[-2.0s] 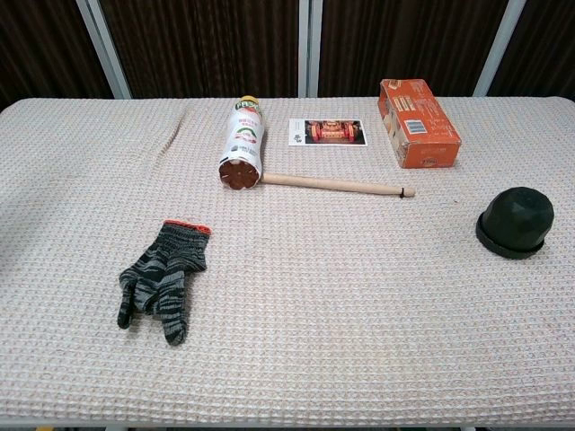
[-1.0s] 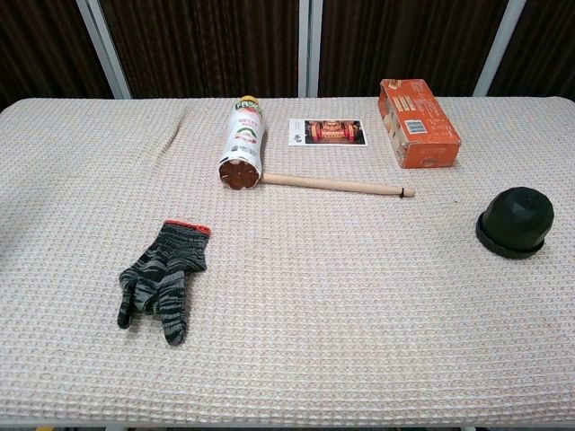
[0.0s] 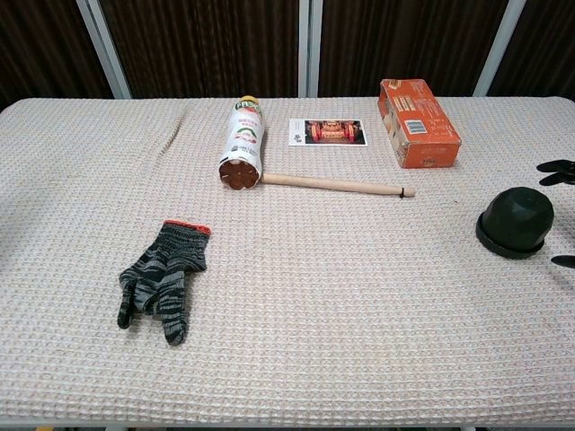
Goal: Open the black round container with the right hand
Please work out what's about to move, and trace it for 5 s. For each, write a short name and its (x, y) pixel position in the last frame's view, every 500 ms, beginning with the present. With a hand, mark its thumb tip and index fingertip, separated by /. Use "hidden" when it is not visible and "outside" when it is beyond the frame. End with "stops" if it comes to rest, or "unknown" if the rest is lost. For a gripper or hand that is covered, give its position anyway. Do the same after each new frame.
black dome lid: (517, 219) (517, 219) (515, 218) (511, 217) (520, 210) (535, 192) (539, 110) (535, 147) (559, 22) (542, 143) (479, 159)
black round base tray: (509, 233) (509, 233) (509, 232) (506, 230) (513, 224) (526, 203) (526, 127) (520, 167) (550, 46) (530, 161) (471, 173)
right robot hand: (552, 260)/(537, 168) (526, 257)/(512, 174) (513, 257)/(500, 174) (509, 256)/(495, 172) (517, 249)/(504, 165) (530, 228)/(524, 163) (533, 156)/(529, 73) (530, 195)/(526, 112) (559, 79)/(550, 0) (537, 189)/(535, 108) (482, 197)/(465, 127)

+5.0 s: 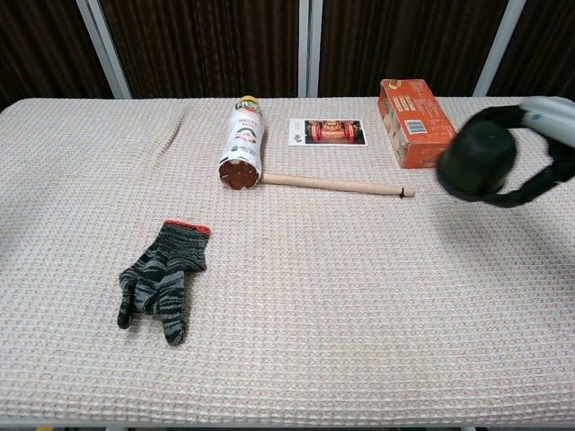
black dome lid: (479, 159) (523, 150) (349, 165) (502, 154) (518, 154) (398, 165) (538, 175) (544, 213) (538, 230) stops
black round base tray: (471, 173) (514, 166) (344, 184) (493, 171) (508, 169) (391, 184) (528, 190) (537, 226) (530, 245) stops
right robot hand: (482, 197)/(465, 127) (523, 189)/(512, 117) (356, 207)/(340, 126) (503, 193)/(493, 119) (517, 193)/(508, 119) (403, 207)/(386, 127) (539, 214)/(529, 142) (549, 249)/(534, 181) (544, 267)/(515, 183) (547, 262)/(523, 167) (545, 250)/(522, 177)

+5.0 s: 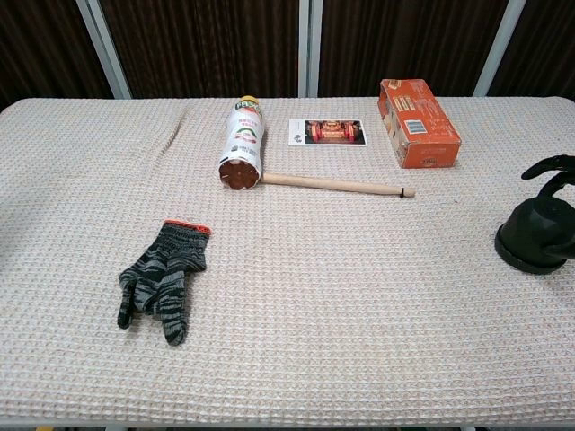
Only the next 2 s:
black dome lid: (538, 230) (567, 198) hidden (573, 213) (573, 213)
right robot hand: (545, 250)/(522, 177) (573, 214)/(566, 140) outside outside outside

